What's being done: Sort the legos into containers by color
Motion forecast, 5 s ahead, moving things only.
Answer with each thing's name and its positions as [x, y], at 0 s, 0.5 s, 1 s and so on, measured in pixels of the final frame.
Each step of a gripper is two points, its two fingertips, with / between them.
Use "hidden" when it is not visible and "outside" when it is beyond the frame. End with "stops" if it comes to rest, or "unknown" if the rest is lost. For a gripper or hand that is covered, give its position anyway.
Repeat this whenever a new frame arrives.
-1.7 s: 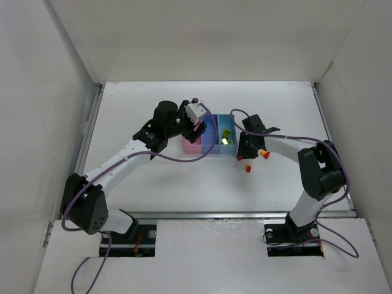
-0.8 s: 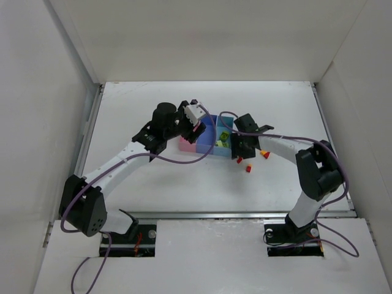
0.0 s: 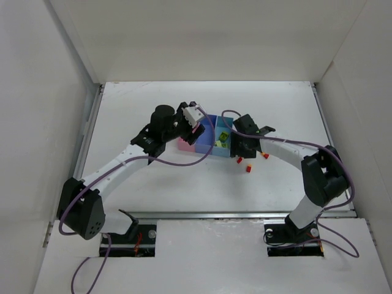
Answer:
small red lego brick: [239, 160] [239, 160] [239, 160] [239, 156] [238, 147] [237, 141] [234, 144] [233, 146] hidden hidden hidden
robot's left gripper: [194, 117]/[204, 130] [193, 118]/[203, 131] [193, 118]/[203, 131] [193, 118]/[203, 131] [198, 118]/[205, 133] [231, 129]/[228, 144] [234, 144]/[231, 154] [231, 139]/[228, 149] [232, 142]/[231, 148] stops
robot's right gripper: [232, 156]/[244, 157] [237, 162]/[244, 163] [237, 160]/[244, 161] [239, 160]/[241, 160] [239, 144]/[242, 143] [236, 143]/[237, 141] [232, 145]/[233, 143] [230, 149]/[231, 146] [229, 148]/[230, 146] [230, 147]/[231, 145] [227, 151]/[232, 141]

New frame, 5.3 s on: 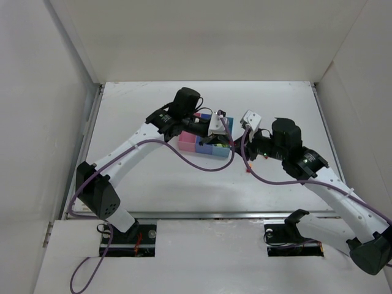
small red lego brick: hidden [231, 145] [228, 142] [227, 130] [220, 127] [213, 132] [208, 136] [209, 136] stops
robot's left gripper: [230, 141]/[229, 143] [229, 141]/[229, 144] [227, 141]/[227, 143] [224, 145]/[224, 147] [203, 128]/[204, 130] [198, 125]/[199, 127] [206, 127]/[207, 128] [205, 127]/[210, 134] [201, 126]/[211, 135] [202, 123]/[212, 131] [202, 122]/[212, 130]
robot's right gripper: [229, 147]/[232, 142] [230, 145]/[231, 144] [229, 143]/[230, 142] [231, 135]/[233, 134] [210, 125]/[211, 124] [203, 123]/[211, 121] [231, 108]/[240, 108] [227, 126]/[236, 126] [231, 127]/[232, 127] stops

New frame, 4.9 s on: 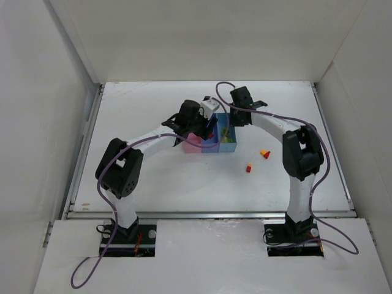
small red lego brick: [248, 170] [248, 170] [248, 170] [248, 170] [248, 170] [247, 168] [242, 159] [237, 149] [233, 143] stops
small orange lego piece: [249, 165] [249, 165] [249, 165] hidden hidden hidden hidden hidden [231, 141] stops
robot's left gripper: [202, 123]/[212, 131] [201, 118]/[213, 128] [198, 115]/[213, 127] [192, 120]/[209, 133] [192, 118]/[209, 131] [192, 118]/[209, 131] [193, 118]/[208, 131] [217, 114]/[219, 137] [230, 132]/[226, 153] [231, 140]/[229, 148] [230, 139]/[229, 143]
robot's right gripper: [233, 125]/[233, 125] [229, 124]/[241, 124] [246, 137]/[261, 138] [243, 164]/[252, 165] [240, 168]/[251, 169] [245, 169]/[251, 169] [246, 169]/[249, 169] [234, 139]/[236, 137] [229, 146]/[230, 143] stops

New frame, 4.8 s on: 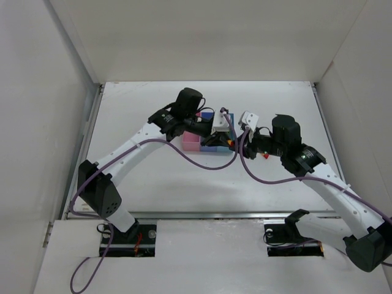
small red lego brick: [233, 144] hidden hidden hidden hidden [204, 129] stops
robot's left gripper: [231, 141]/[230, 145] [214, 123]/[215, 127] [188, 127]/[191, 129] [185, 123]/[195, 131] [184, 111]/[198, 117] [177, 107]/[193, 112] [177, 107]/[193, 113] [178, 108]/[194, 114] stops
robot's right gripper: [228, 146]/[230, 144] [233, 148]/[235, 146] [231, 137]/[233, 135] [231, 135]/[233, 133] [221, 125]/[223, 124] [206, 118]/[212, 116] [209, 116]/[218, 114] [258, 124]/[274, 126] [257, 150]/[271, 154] [258, 148]/[271, 143] [260, 154]/[272, 146]

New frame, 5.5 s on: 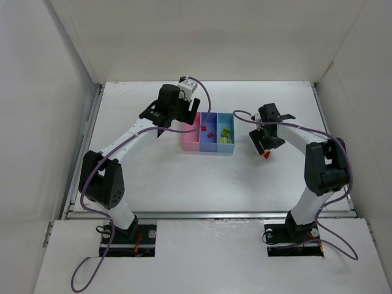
red sloped lego: [266, 155] [267, 154] [268, 154] [262, 148] [255, 142] [249, 137] stops
orange lego brick: [264, 152] hidden hidden hidden hidden [253, 135] [249, 134] stops
robot's left gripper: [180, 108]/[196, 115] [180, 108]/[195, 115] [180, 108]/[195, 115] [180, 108]/[195, 115] [182, 108]/[196, 116] [199, 115]/[207, 128] stops
robot's right gripper: [261, 154]/[274, 148] [262, 160]/[272, 156] [265, 156]/[270, 154] [265, 153]/[269, 151] [265, 143]/[267, 142] [262, 134]/[265, 132] [247, 129]/[259, 129] [244, 133]/[251, 133] [249, 128]/[257, 129] [248, 132]/[256, 135] [249, 132]/[255, 135]

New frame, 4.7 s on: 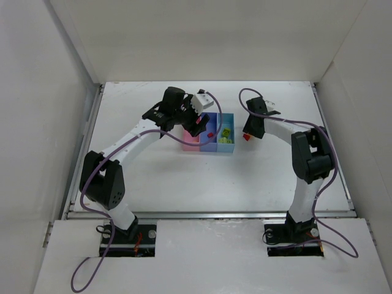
red sloped lego: [246, 137] [246, 137] [247, 139] [247, 126] [246, 112] [240, 112] [239, 111] hidden hidden [229, 118] [221, 120]
robot's left gripper: [197, 116]/[206, 129] [197, 116]/[206, 129] [197, 116]/[206, 129] [197, 117]/[205, 130] [216, 105]/[224, 124] [231, 106]/[240, 121] [236, 105]/[243, 115] [236, 105]/[243, 113] [239, 108]/[241, 111] [231, 113]/[234, 116] [215, 118]/[218, 120]
robot's right gripper: [248, 132]/[255, 135] [248, 131]/[254, 134] [249, 134]/[253, 136] [250, 134]/[253, 134] [250, 104]/[253, 105] [247, 99]/[250, 100] [244, 101]/[247, 102] [242, 101]/[245, 102] [242, 101]/[245, 101] [246, 96]/[249, 97] [257, 98]/[261, 99]

